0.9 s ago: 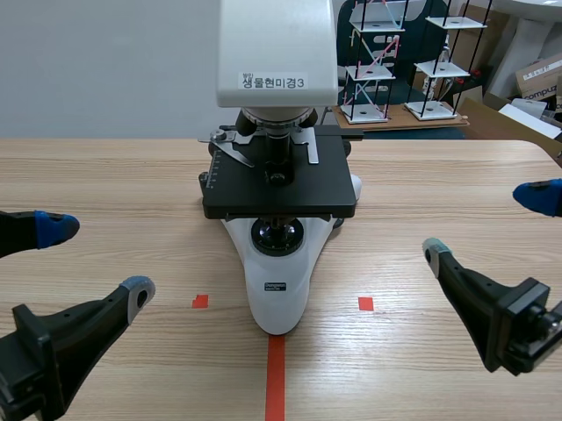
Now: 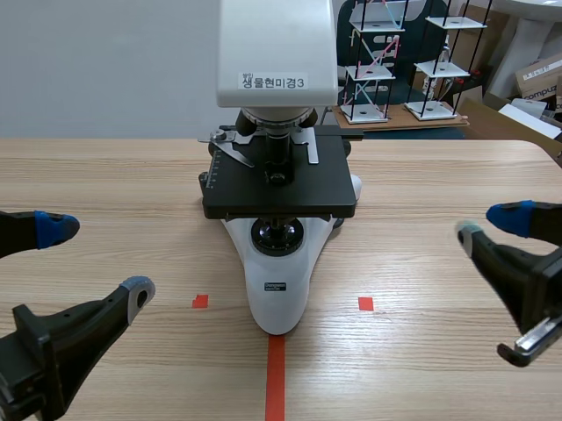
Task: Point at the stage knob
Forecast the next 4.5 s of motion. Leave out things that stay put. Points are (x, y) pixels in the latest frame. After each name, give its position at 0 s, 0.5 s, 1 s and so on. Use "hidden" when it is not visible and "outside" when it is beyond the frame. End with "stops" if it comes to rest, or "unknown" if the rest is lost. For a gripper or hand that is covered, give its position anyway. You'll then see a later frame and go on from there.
robot's right gripper: (492, 224) (451, 208) (400, 215) (383, 189) (367, 199) stops

